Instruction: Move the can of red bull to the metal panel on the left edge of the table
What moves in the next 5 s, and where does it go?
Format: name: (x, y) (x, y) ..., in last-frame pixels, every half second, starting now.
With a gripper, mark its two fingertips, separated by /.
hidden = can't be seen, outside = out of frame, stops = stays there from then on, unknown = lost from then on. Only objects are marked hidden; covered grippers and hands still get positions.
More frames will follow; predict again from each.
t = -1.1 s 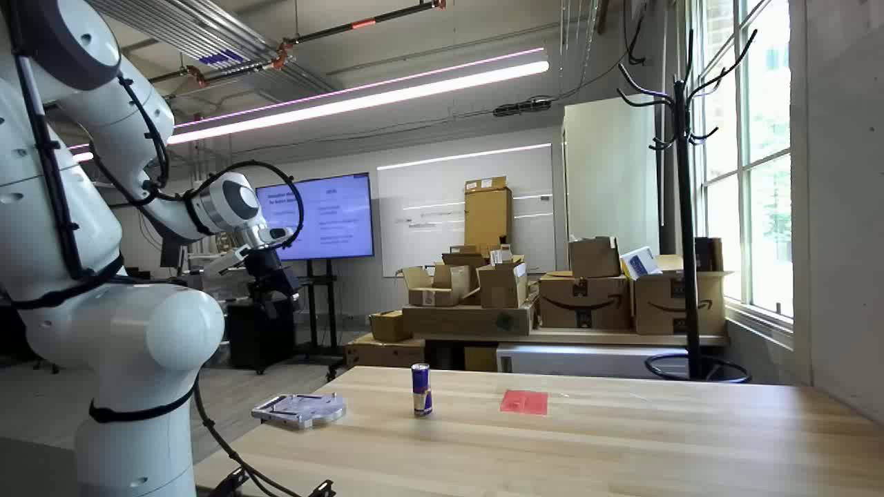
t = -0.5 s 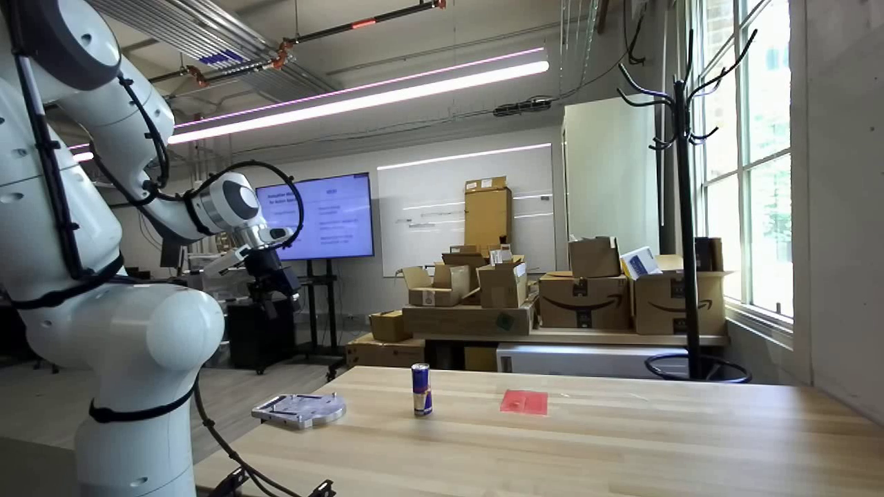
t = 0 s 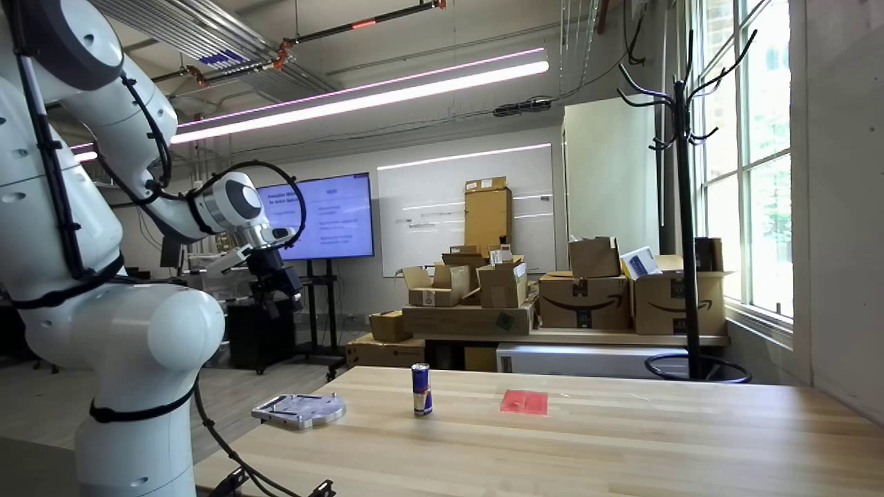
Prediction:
Red Bull can: (421, 389) (421, 389) (421, 389) (421, 389) (421, 389) (421, 389) (421, 389) (421, 389) (421, 389) (421, 388) (396, 364)
gripper: (299, 309)/(276, 317) (327, 305)/(306, 308) (360, 323)/(339, 324) (391, 345)/(371, 344) (404, 358)/(385, 354) (420, 362)/(402, 358) (426, 369)/(408, 365) (428, 376)/(410, 371) (429, 380)/(414, 376) (428, 382)/(416, 379) (415, 356)/(402, 353)

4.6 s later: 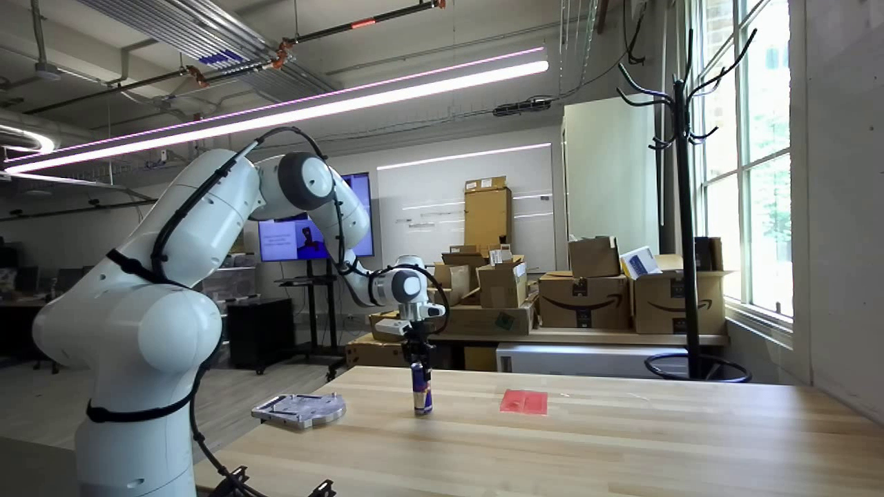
Red Bull can: (421, 388) (390, 358) (351, 340) (313, 347) (303, 364) (303, 371) (306, 376) stops
gripper: (428, 381)/(416, 378) (407, 347)/(395, 345) (358, 328)/(344, 329) (316, 338)/(300, 340) (311, 355)/(295, 357) (311, 361)/(296, 362) (315, 367)/(300, 367) (318, 372)/(304, 371) (322, 370)/(299, 369) (325, 346)/(301, 345) (354, 337)/(332, 336)

